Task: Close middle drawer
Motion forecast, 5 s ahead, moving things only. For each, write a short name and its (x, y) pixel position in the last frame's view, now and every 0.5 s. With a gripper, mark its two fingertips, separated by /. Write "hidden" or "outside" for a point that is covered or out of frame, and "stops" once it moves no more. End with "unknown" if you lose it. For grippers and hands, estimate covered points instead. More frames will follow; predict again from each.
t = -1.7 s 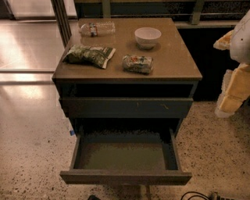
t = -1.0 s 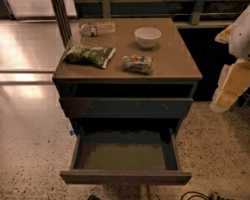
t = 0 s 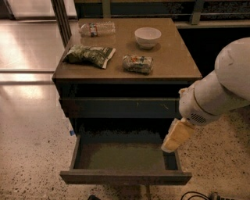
robot gripper: (166, 150)/(180, 92) (162, 159)/(177, 104) (157, 168)/(175, 115) (156, 164)/(167, 129) (154, 160)/(159, 143) (150, 162)/(151, 157) (142, 177)/(143, 173) (137, 186)/(138, 183) (138, 188)/(139, 185) (138, 190)/(139, 187) (137, 192)/(137, 189)

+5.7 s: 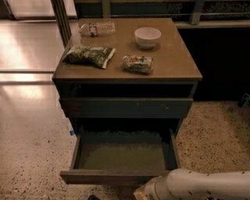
dark gray drawer: (126, 155) (126, 153) (126, 151) (126, 150) (126, 143) (126, 136) (126, 135) (127, 132) (127, 129) (127, 128) (126, 126)
robot gripper: (135, 195)/(136, 192) (132, 189)/(133, 186) (129, 184)/(130, 180) (129, 180)/(129, 177) (129, 172)/(130, 169) (129, 166)/(130, 163) (129, 162)/(130, 159) (130, 156)/(131, 154) (131, 154)/(132, 152) (131, 151)/(133, 148) (132, 150)/(134, 147)

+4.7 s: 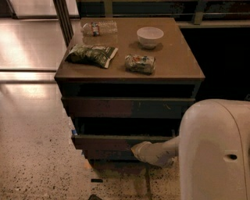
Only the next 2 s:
dark gray drawer: (128, 128) (126, 126) (127, 125) (127, 124) (127, 121)
robot gripper: (132, 150)/(133, 147) (132, 149)/(133, 147) (130, 148)/(131, 145) (130, 146)/(132, 144) (130, 145)/(132, 142)

